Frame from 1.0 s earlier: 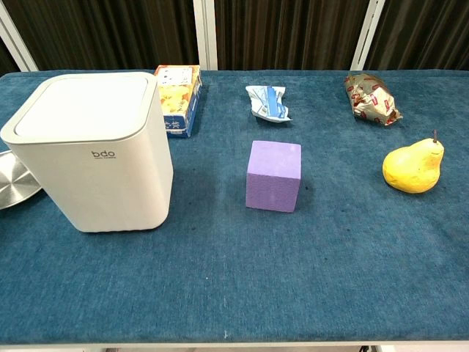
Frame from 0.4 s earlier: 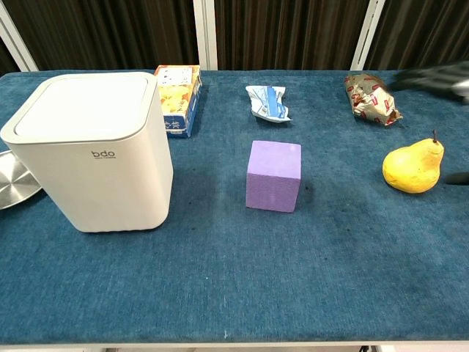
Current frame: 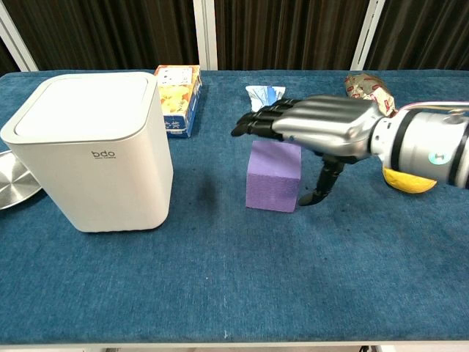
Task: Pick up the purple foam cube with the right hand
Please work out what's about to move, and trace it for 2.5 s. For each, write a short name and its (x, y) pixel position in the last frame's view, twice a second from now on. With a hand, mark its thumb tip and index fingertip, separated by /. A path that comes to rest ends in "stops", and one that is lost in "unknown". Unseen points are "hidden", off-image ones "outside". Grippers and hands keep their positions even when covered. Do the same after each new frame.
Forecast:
purple foam cube: (273, 176) (276, 173) (306, 107) (370, 98) (373, 118) (371, 123)
silver five-fingered robot hand: (300, 202)/(233, 133) (292, 199)/(245, 153) (311, 132)/(283, 83) (370, 116)/(351, 76) (376, 133)/(350, 84) outside

